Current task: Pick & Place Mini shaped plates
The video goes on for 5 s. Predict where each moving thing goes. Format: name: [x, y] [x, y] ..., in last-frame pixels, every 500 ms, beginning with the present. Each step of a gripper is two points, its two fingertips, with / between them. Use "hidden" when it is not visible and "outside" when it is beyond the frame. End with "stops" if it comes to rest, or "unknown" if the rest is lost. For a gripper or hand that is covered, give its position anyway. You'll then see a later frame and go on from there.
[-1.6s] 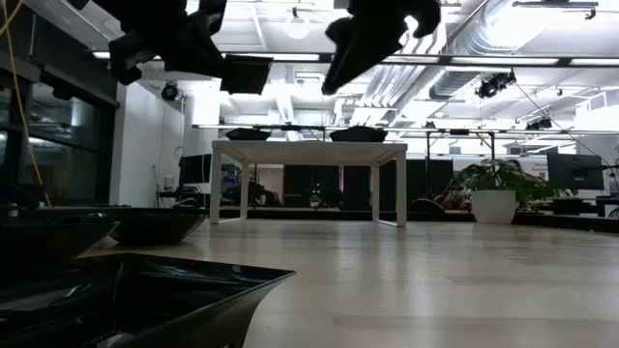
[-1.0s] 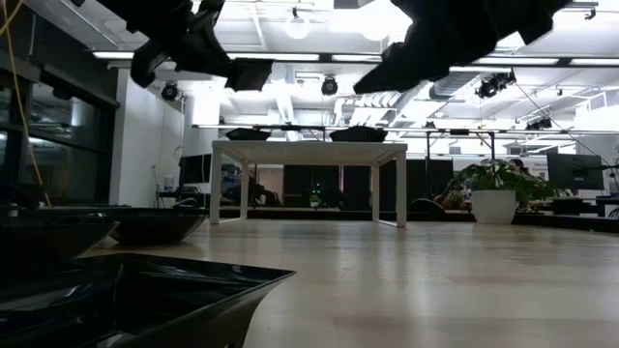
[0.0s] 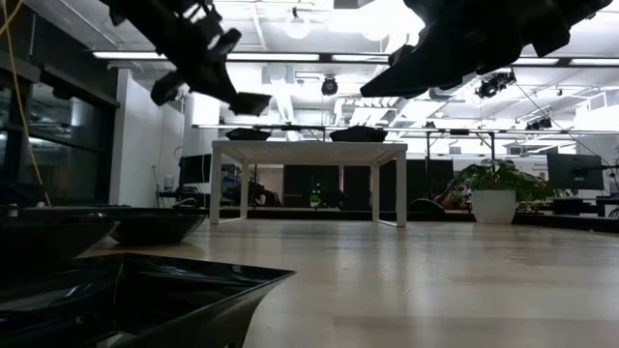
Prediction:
black square mini plate: [250, 103] [249, 111] [248, 118] [247, 121] [247, 124] [249, 129] [250, 132] [250, 132] [250, 132] [255, 133] [260, 133]
robot's left gripper: [239, 104]/[239, 104] [239, 120]/[239, 120] [237, 122]/[237, 122] [236, 122]/[236, 122] [236, 122]/[236, 123] [238, 121]/[233, 125] [234, 122]/[229, 126] [227, 124]/[225, 126] [225, 128]/[224, 128] [228, 140]/[228, 140] [243, 131]/[244, 132]

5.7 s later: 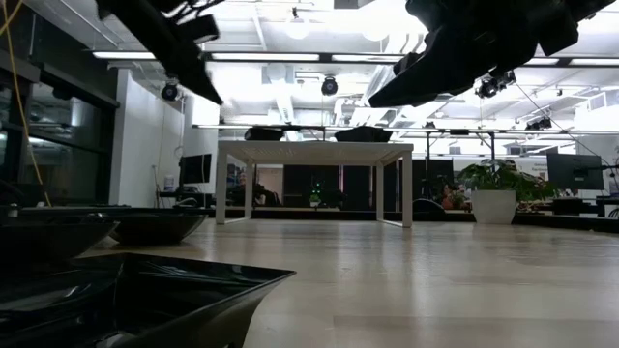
black teardrop mini plate: [155, 227] [155, 227] [155, 227] [155, 227] [155, 227] [155, 227] [155, 227] [155, 227] [156, 225] [192, 145] [241, 68]
robot's left gripper: [222, 103]/[222, 103] [189, 96]/[188, 94] [150, 134]/[147, 131] [126, 186]/[124, 184] [138, 205]/[141, 198] [143, 215]/[150, 209] [137, 227]/[142, 221] [135, 223]/[137, 221] [145, 218]/[145, 218] [200, 147]/[200, 147] [255, 42]/[255, 42]
robot's right gripper: [379, 97]/[370, 103] [383, 103]/[375, 109] [403, 96]/[392, 103] [410, 98]/[397, 105] [414, 124]/[400, 128] [414, 132]/[400, 135] [413, 130]/[399, 133] [413, 130]/[399, 134] [413, 130]/[399, 134] [411, 128]/[398, 132] [406, 118]/[393, 125]

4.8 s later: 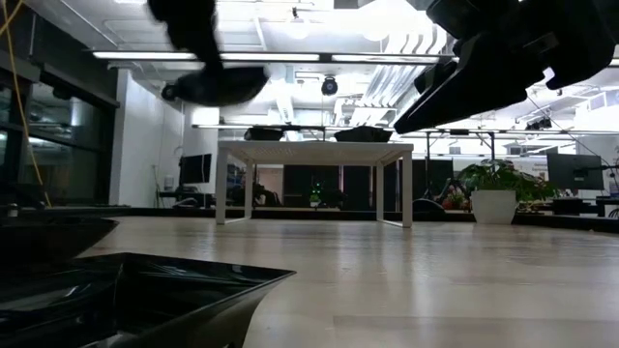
black teardrop mini plate: [220, 86] [274, 41] [299, 23] [318, 15] [319, 14] [319, 14] [320, 15] [321, 16] [310, 34] [312, 56] [314, 79]
robot's left gripper: [225, 77]/[225, 77] [271, 36]/[271, 36] [292, 9]/[292, 9] outside outside outside outside outside outside [216, 8]/[212, 21] [193, 38]/[193, 51]
robot's right gripper: [409, 124]/[396, 130] [385, 94]/[377, 102] [356, 17]/[365, 30] outside/[364, 3] outside/[351, 1] outside/[346, 3] [345, 4]/[345, 4] [347, 10]/[347, 10] [324, 39]/[324, 39] [337, 42]/[337, 42] [329, 77]/[329, 77]

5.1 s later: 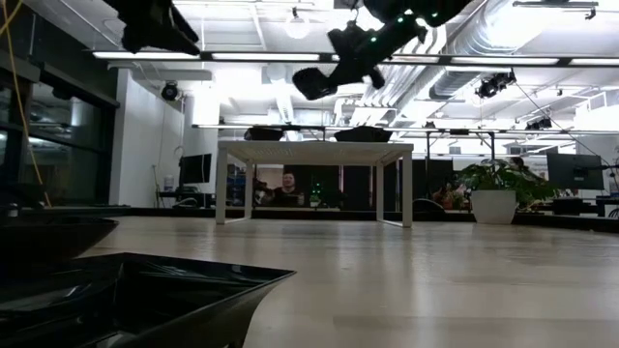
black teardrop mini plate: [314, 83] [315, 92] [312, 105] [308, 107] [306, 109] [304, 110] [306, 117] [313, 127] [316, 133] stops
robot's left gripper: [199, 41]/[200, 52] [227, 52]/[228, 60] [226, 44]/[231, 49] [203, 62]/[211, 70] [191, 44]/[198, 51] [193, 43]/[198, 48] [193, 43]/[198, 46] [193, 44]/[197, 46] [193, 44]/[198, 47] [194, 46]/[199, 51] [194, 51]/[200, 57]
robot's right gripper: [326, 82]/[326, 82] [326, 90]/[326, 90] [324, 114]/[324, 114] [327, 106]/[327, 106] [334, 95]/[334, 95] [321, 106]/[321, 106] [326, 110]/[327, 111] [337, 114]/[339, 115] [327, 99]/[328, 99] [337, 109]/[332, 108] [347, 151]/[333, 146]

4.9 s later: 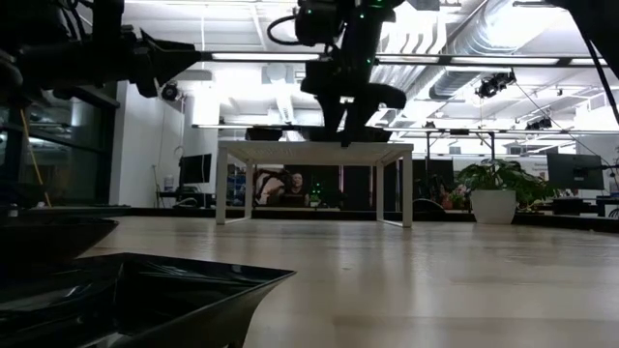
black teardrop mini plate: [320, 134] [317, 125] [316, 132] [316, 132] [316, 132] [313, 132] [312, 132] [311, 122] [309, 94] [303, 92] [302, 100]
robot's right gripper: [346, 148]/[333, 143] [337, 137]/[327, 133] [335, 136]/[328, 132] [336, 136]/[328, 132] [335, 135]/[329, 133] [330, 133]/[330, 133] [329, 130]/[329, 130] [330, 120]/[330, 120] [320, 91]/[320, 91] [310, 89]/[310, 89] [307, 101]/[307, 101]

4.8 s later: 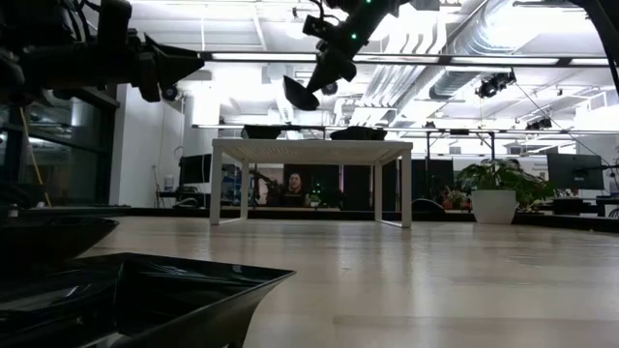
black teardrop mini plate: [300, 94] [306, 110] [311, 124] [311, 126] [311, 127] [311, 134] [311, 139] hidden hidden hidden hidden
robot's left gripper: [198, 53]/[203, 60] [198, 54]/[204, 61] [198, 55]/[204, 62] [198, 55]/[204, 62] [198, 56]/[204, 62] [198, 56]/[204, 63] [199, 59]/[204, 66] [199, 58]/[204, 66] [196, 45]/[199, 48] [190, 57]/[189, 58] [183, 97]/[177, 94]
robot's right gripper: [307, 93]/[307, 93] [309, 116]/[309, 116] [318, 123]/[318, 123] [317, 125]/[317, 125] [317, 125]/[317, 125] [318, 126]/[318, 125] [315, 123]/[315, 122] [335, 73]/[335, 73] [347, 26]/[347, 26] [358, 52]/[358, 52] [399, 90]/[398, 91]

